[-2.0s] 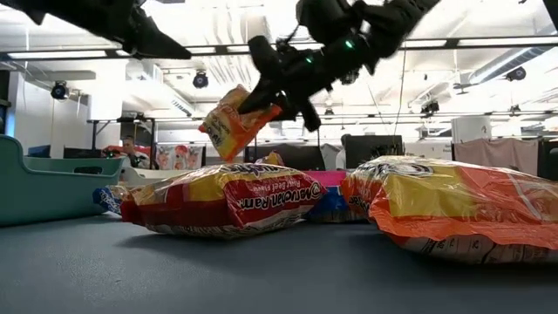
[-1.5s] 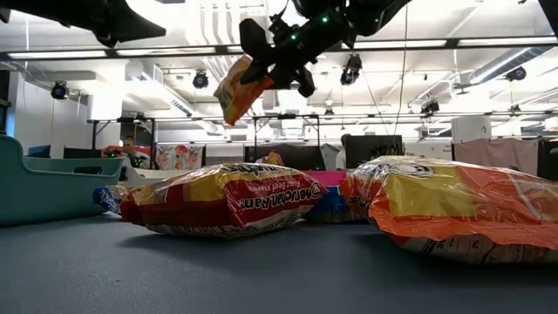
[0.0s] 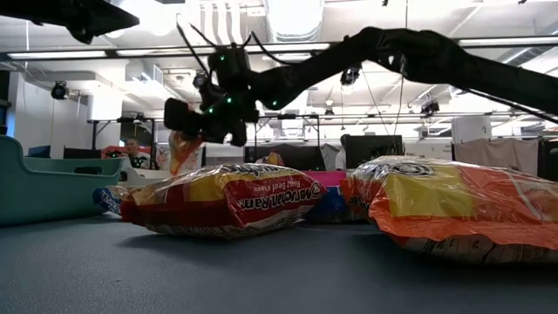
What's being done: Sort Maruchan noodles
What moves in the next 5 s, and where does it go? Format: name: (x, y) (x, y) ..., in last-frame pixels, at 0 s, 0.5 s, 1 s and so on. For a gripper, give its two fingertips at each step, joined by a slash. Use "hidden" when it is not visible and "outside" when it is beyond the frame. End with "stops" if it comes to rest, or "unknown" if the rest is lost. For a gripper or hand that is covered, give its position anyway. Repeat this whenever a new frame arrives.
orange and yellow ramen packet: (185, 150) (186, 163) (183, 169) (181, 171) (179, 171) stops
robot's left gripper: (141, 22)/(141, 22) (140, 22)/(140, 22) (140, 22)/(140, 22) (140, 22)/(140, 22) (140, 22)/(140, 22) (140, 22)/(140, 22) (142, 25)/(142, 25) (163, 54)/(163, 54) (173, 81)/(173, 81) (177, 116)/(177, 116) (166, 139)/(173, 138)
robot's right gripper: (186, 133)/(195, 135) (187, 147)/(196, 149) (184, 152)/(193, 154) (183, 155)/(192, 157) (174, 154)/(191, 159) (164, 149)/(176, 153) (170, 129)/(181, 133) (188, 111)/(196, 114) (247, 90)/(252, 94) (280, 99)/(283, 102) (285, 99)/(287, 101)

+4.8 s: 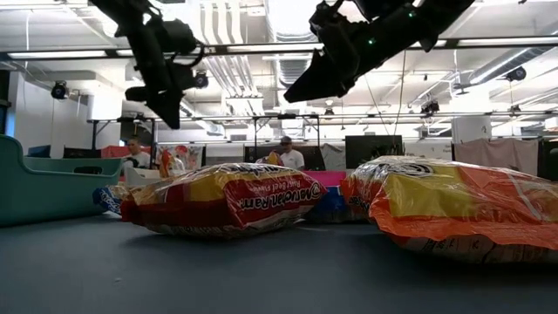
orange and yellow ramen packet: (176, 174) (176, 174) (176, 174) (169, 175) (162, 177) (153, 179) (152, 179) (148, 181) stops
robot's left gripper: (174, 129)/(176, 129) (166, 148)/(180, 149) (167, 162)/(181, 163) (166, 168)/(178, 170) (164, 168)/(166, 169) (156, 165)/(158, 166) (184, 164)/(186, 164) (177, 185)/(177, 185) (163, 182)/(163, 182) (185, 155)/(185, 155) (174, 148)/(174, 148)
robot's right gripper: (284, 97)/(287, 100) (286, 100)/(288, 102) (288, 104)/(290, 105) (288, 104)/(290, 106) (288, 104)/(290, 106) (288, 104)/(290, 106) (288, 104)/(290, 106) (288, 105)/(290, 106) (288, 105)/(290, 106) (291, 108)/(292, 110) (303, 124)/(306, 128)

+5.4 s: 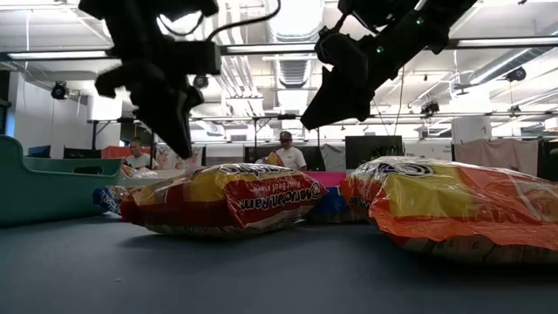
robot's left gripper: (188, 156)/(188, 156) (194, 198)/(194, 198) (234, 189)/(234, 189) (217, 143)/(217, 143) (194, 156)/(194, 156) (186, 193)/(186, 193) (180, 198)/(180, 198) (160, 212)/(160, 212) (158, 217)/(158, 217) (161, 217)/(161, 217) (165, 214)/(165, 214)
robot's right gripper: (302, 122)/(305, 126) (300, 140)/(303, 143) (297, 139)/(301, 142) (282, 119)/(287, 124) (274, 108)/(279, 116) (259, 142)/(266, 151) (252, 145)/(271, 166) (250, 147)/(272, 172) (227, 171)/(250, 198) (210, 182)/(231, 211) (213, 183)/(225, 202)

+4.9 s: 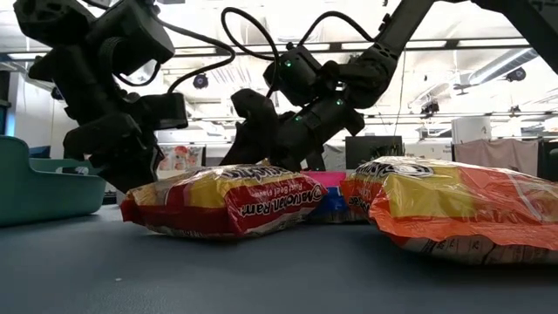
blue soy sauce ramen packet: hidden (223, 166) (254, 148) (259, 111) (257, 102) (258, 107) (209, 98) (147, 86) (108, 96) (84, 122) (63, 147)
robot's left gripper: (164, 215)/(164, 215) (186, 196)/(186, 196) (214, 105)/(213, 105) (217, 64)/(218, 55) (239, 86)/(243, 77) (244, 93)/(246, 91) (241, 81)/(243, 78) (178, 48)/(175, 45) (89, 82)/(81, 81) (69, 122)/(59, 124) (74, 122)/(61, 126)
robot's right gripper: (211, 182)/(226, 205) (218, 169)/(224, 180) (264, 145)/(268, 150) (272, 106)/(273, 111) (270, 105)/(271, 109) (271, 107)/(272, 112) (271, 84)/(274, 96) (290, 43)/(291, 60) (291, 53)/(293, 69) stops

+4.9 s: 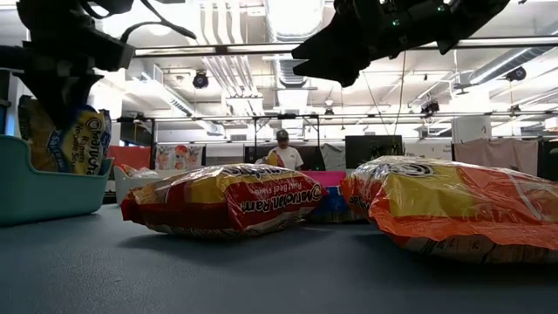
blue soy sauce ramen packet: (65, 142) (61, 159) stops
dark red roast beef ramen packet: (224, 201) (224, 201) (224, 201) (224, 201) (224, 201) (209, 202) (205, 202) (207, 202) (211, 201) (215, 199) (216, 196)
robot's left gripper: (75, 123)/(65, 127) (79, 108)/(61, 112) (182, 46)/(171, 39) (220, 46)/(210, 39) (196, 50)/(180, 35) (196, 81)/(180, 73) (202, 144)/(193, 147) (229, 168)/(228, 170) (223, 149)/(222, 150) (187, 185)/(185, 186) (177, 197)/(175, 199)
robot's right gripper: (291, 55)/(293, 70) (292, 55)/(293, 72) (295, 53)/(296, 69) (290, 34)/(290, 44) (260, 131)/(261, 136) (235, 175)/(238, 174) (267, 134)/(268, 135) (287, 148)/(288, 150) (301, 168)/(303, 170) (286, 177)/(293, 182) (253, 155)/(283, 185)

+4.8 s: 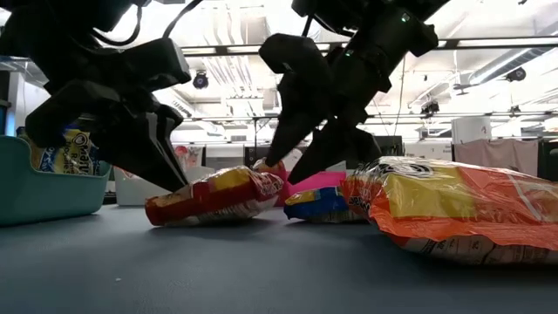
dark red roast beef ramen packet: (216, 197) (216, 194) (216, 192) (214, 190) (216, 190) (221, 191) (219, 190) (221, 187) (217, 182) (235, 194) (234, 193)
robot's left gripper: (183, 191)/(181, 192) (169, 209)/(167, 210) (174, 207)/(171, 208) (174, 213)/(171, 214) (180, 208)/(177, 209) (181, 206)/(179, 207) (185, 192)/(182, 194) (174, 158)/(171, 159) (188, 65)/(187, 65) (191, 70)/(190, 69) (202, 155)/(200, 156)
robot's right gripper: (269, 164)/(288, 180) (248, 151)/(284, 189) (233, 132)/(268, 171) (218, 151)/(254, 187) (219, 152)/(253, 186) (217, 165)/(248, 195) (219, 159)/(239, 179) (221, 153)/(234, 167) (221, 118)/(233, 133) (245, 146)/(257, 159) (262, 127)/(281, 149)

